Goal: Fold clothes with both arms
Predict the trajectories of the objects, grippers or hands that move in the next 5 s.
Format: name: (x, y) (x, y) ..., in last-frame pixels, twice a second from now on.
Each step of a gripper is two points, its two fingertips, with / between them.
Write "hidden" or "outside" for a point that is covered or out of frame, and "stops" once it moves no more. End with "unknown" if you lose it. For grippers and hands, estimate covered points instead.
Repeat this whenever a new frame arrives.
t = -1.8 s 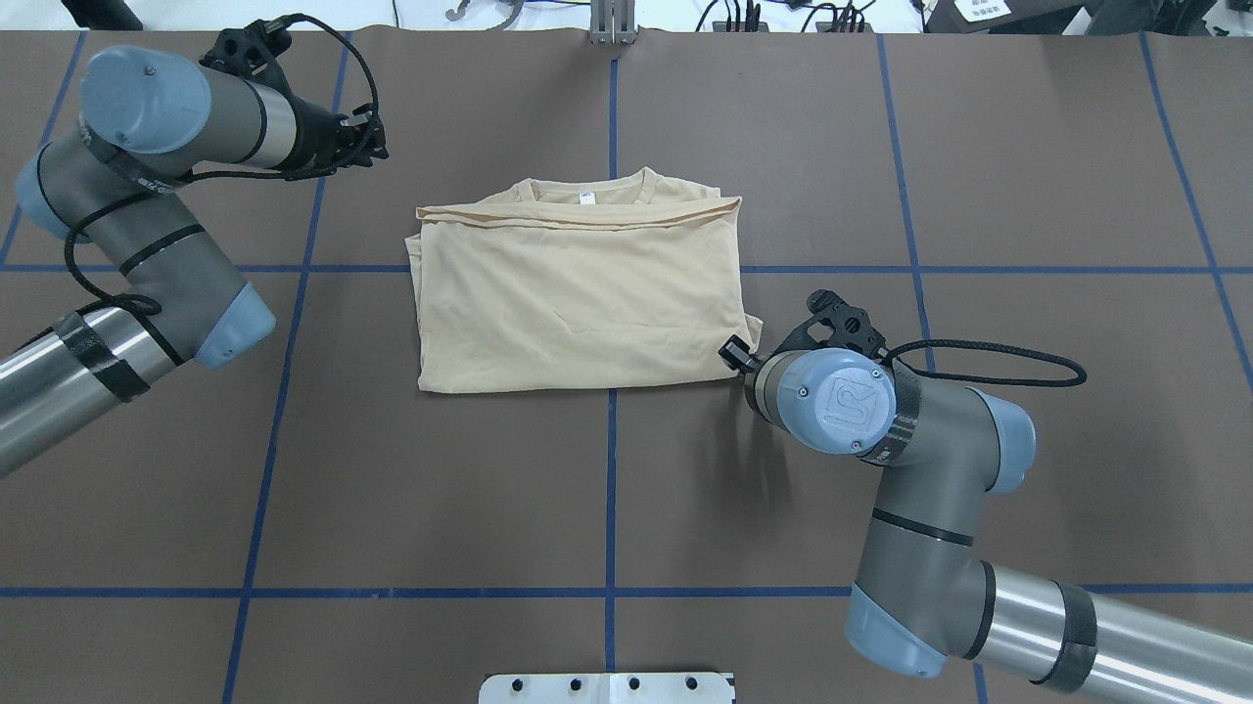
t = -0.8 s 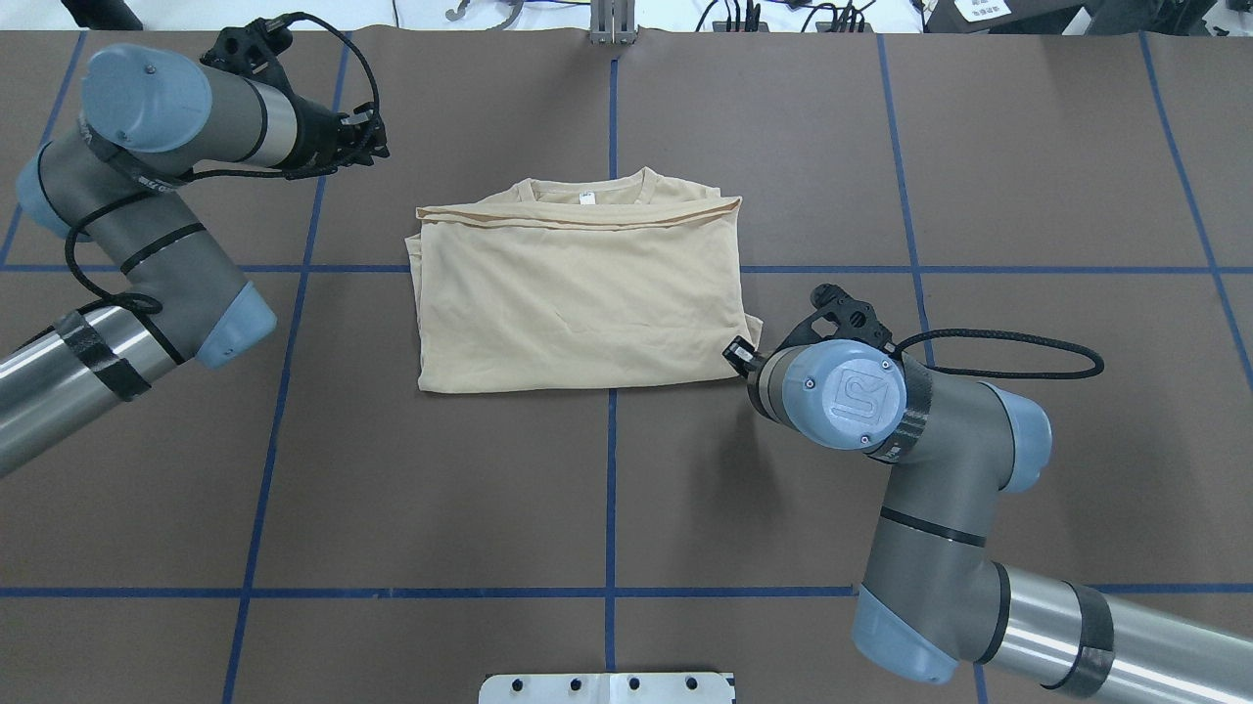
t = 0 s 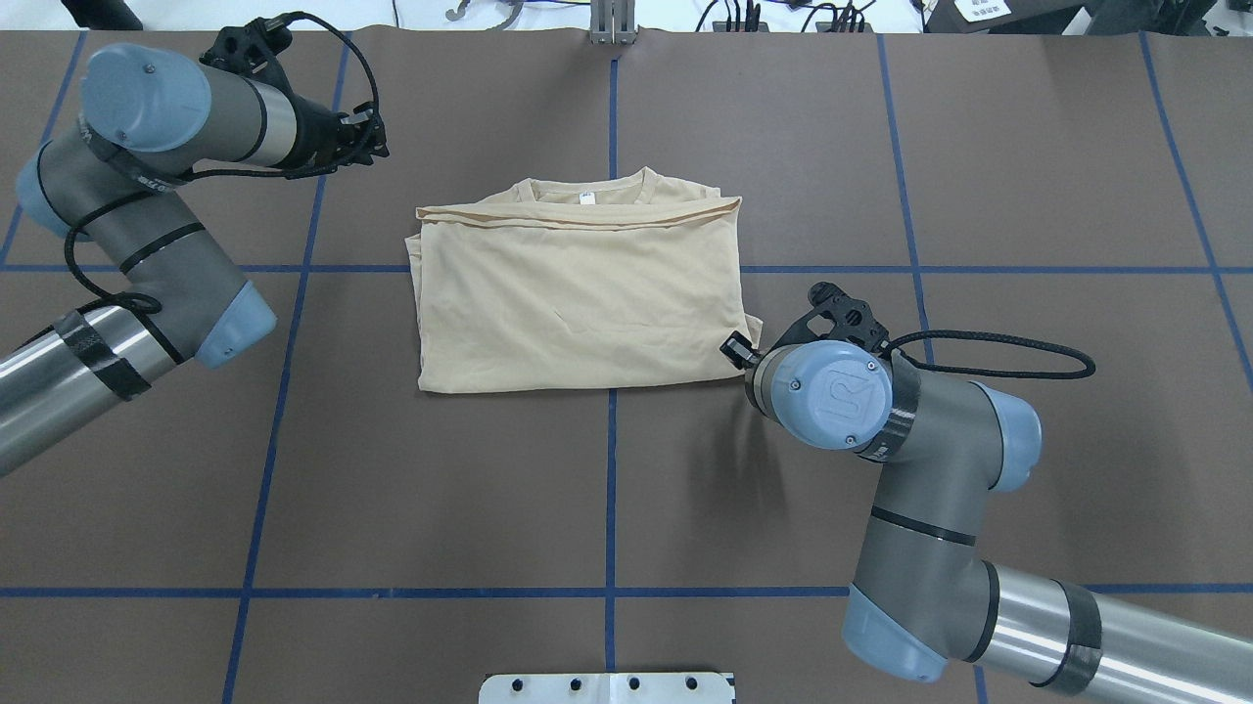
cream T-shirt: (580, 289) (580, 289) (580, 289) (580, 289) (580, 289) (583, 296) (635, 374) (676, 461) (695, 501) stops
robot's left gripper: (372, 158)/(387, 150) (372, 159)/(387, 152) (372, 160)/(386, 152) (371, 160)/(386, 152) (374, 159)/(388, 152) (377, 158)/(391, 150) (384, 161)/(399, 153) (408, 173)/(423, 164) (429, 244)/(453, 227) (451, 361)/(478, 341) (467, 451)/(495, 432)
robot's right gripper: (755, 372)/(766, 383) (736, 357)/(780, 395) (730, 355)/(774, 393) (738, 363)/(766, 388) (753, 377)/(754, 377) (752, 387)/(753, 388) (761, 517)/(762, 518) (786, 700)/(787, 701) outside (727, 474)/(797, 524) (767, 311)/(831, 360)

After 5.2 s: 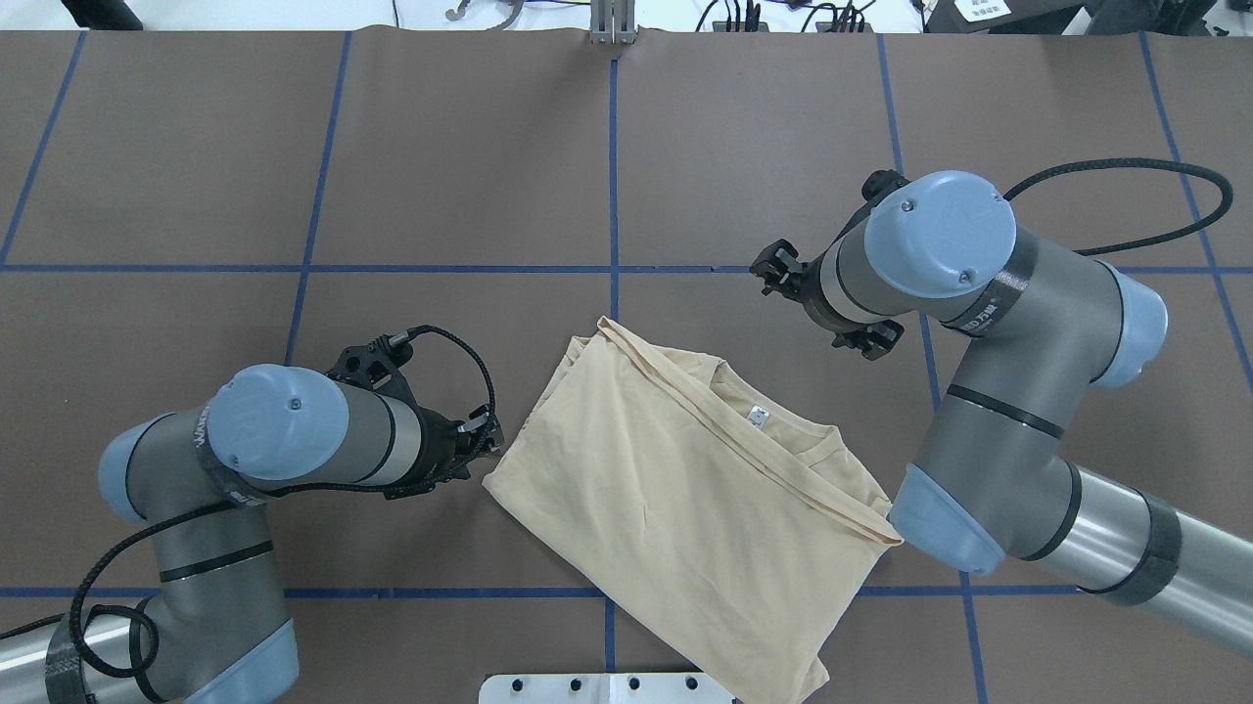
cream T-shirt: (695, 501) (695, 501) (695, 501) (695, 501) (695, 501) (695, 501) (663, 470) (622, 430) (588, 397) (578, 387) (578, 387)
robot's left gripper: (468, 468)/(497, 450) (475, 485)/(504, 467) (482, 498)/(510, 482) (482, 499)/(509, 484) (483, 499)/(508, 485) (489, 495)/(506, 486) (496, 473)/(497, 473) (466, 348)/(467, 348) (483, 219)/(490, 216) (470, 184)/(498, 173) (405, 181)/(433, 172)
robot's right gripper: (771, 290)/(835, 338) (774, 284)/(837, 331) (777, 286)/(840, 332) (780, 288)/(843, 334) (789, 288)/(852, 333) (795, 289)/(858, 333) (805, 289)/(868, 334) (825, 294)/(889, 338) (822, 305)/(887, 350) (715, 372)/(782, 417) (653, 480)/(731, 490)

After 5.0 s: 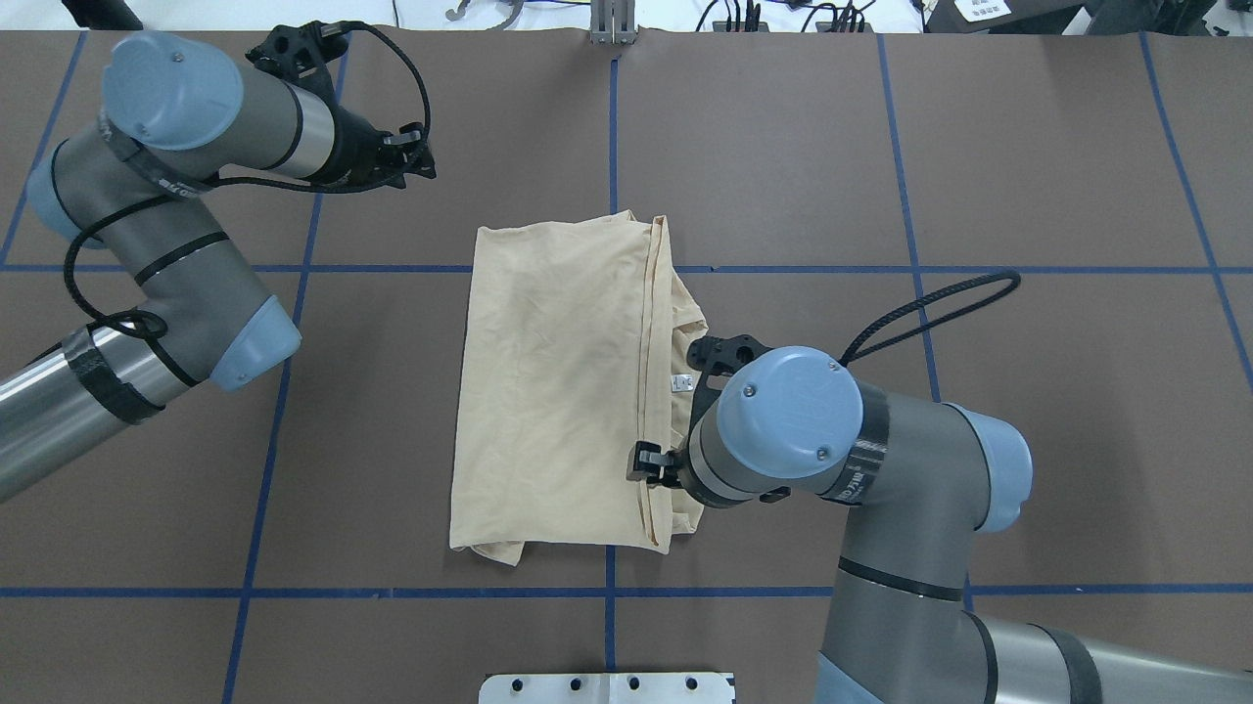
robot's left gripper: (408, 181)/(436, 171) (385, 186)/(413, 177) (376, 191)/(405, 180) (375, 193)/(404, 181) (374, 193)/(403, 181) (376, 194)/(405, 182) (381, 195)/(410, 181) stops
robot's right gripper: (652, 473)/(730, 488) (647, 519)/(704, 497) (639, 536)/(685, 513) (642, 544)/(679, 525) (651, 537)/(665, 530) (667, 525)/(667, 525) (703, 553)/(703, 553) (701, 549)/(703, 548) (664, 526)/(711, 529) (647, 495)/(711, 538) (658, 488)/(714, 541)

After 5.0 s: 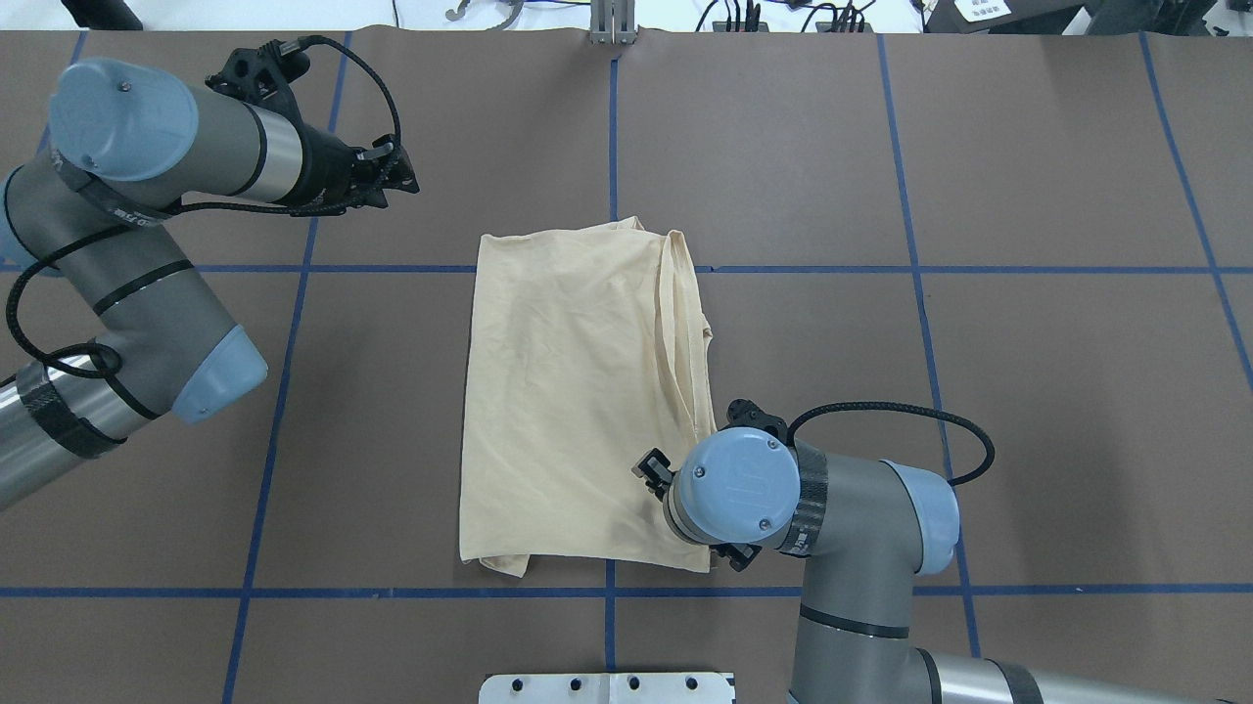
cream T-shirt: (585, 399) (585, 399) (586, 400) (587, 403) (588, 403) (589, 405) (589, 405) (589, 405) (589, 405) (589, 405) (595, 425)
robot's left gripper: (387, 199)/(416, 185) (388, 200)/(417, 186) (388, 199)/(417, 185) (394, 204)/(423, 190) (428, 274)/(457, 255) (411, 440)/(464, 388) (447, 538)/(491, 488) (458, 570)/(496, 529) (468, 585)/(501, 548) (490, 567)/(491, 566) (500, 569)/(500, 569)
robot's right gripper: (658, 488)/(714, 541) (663, 497)/(706, 542) (680, 520)/(686, 526) (678, 522)/(683, 526) (681, 520)/(685, 525) (687, 521)/(691, 525) stops

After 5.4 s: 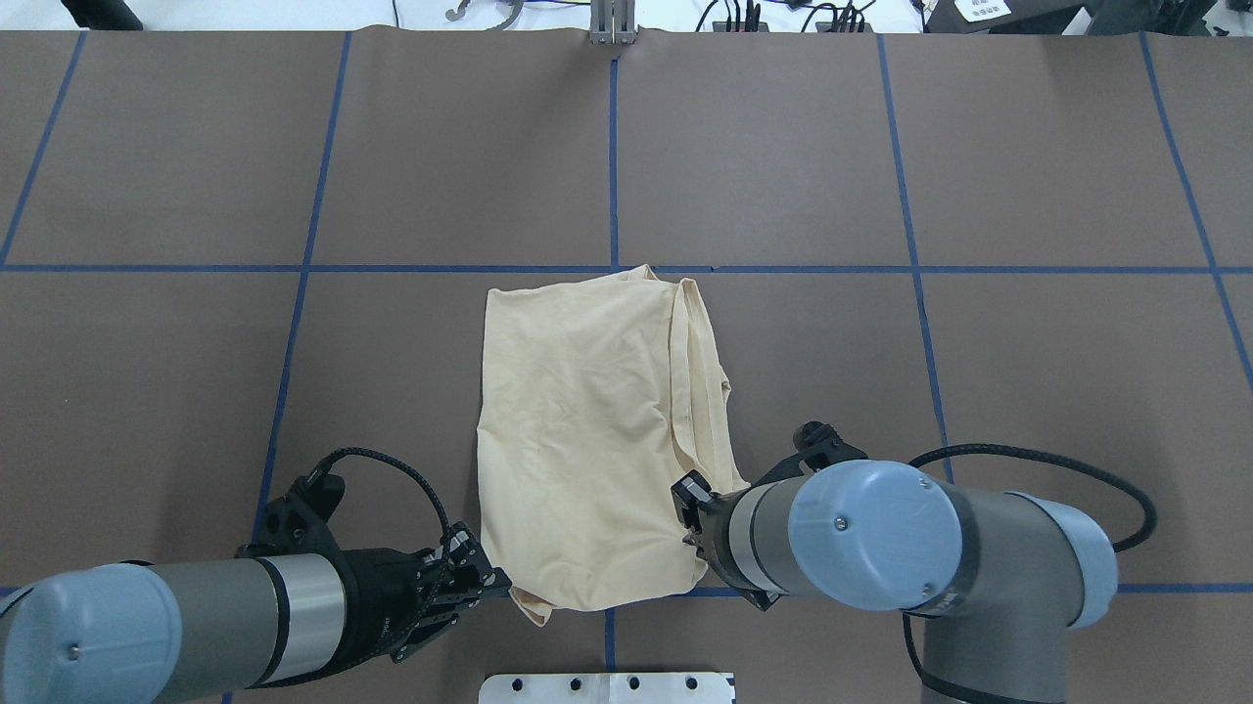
cream T-shirt: (599, 442) (597, 386) (600, 363) (589, 336) (576, 323) stops
robot's left gripper: (505, 576)/(505, 576) (511, 415)/(512, 415) (501, 280)/(501, 280) (480, 225)/(481, 224) (423, 191)/(451, 154) (349, 182)/(402, 149) (151, 167)/(216, 175) outside outside outside outside
robot's right gripper: (694, 533)/(698, 538) (689, 397)/(692, 403) (676, 308)/(679, 314) (670, 263)/(679, 276) (689, 134)/(732, 188) (776, 134)/(829, 183) (981, 144)/(1048, 172) (1219, 151)/outside outside outside outside

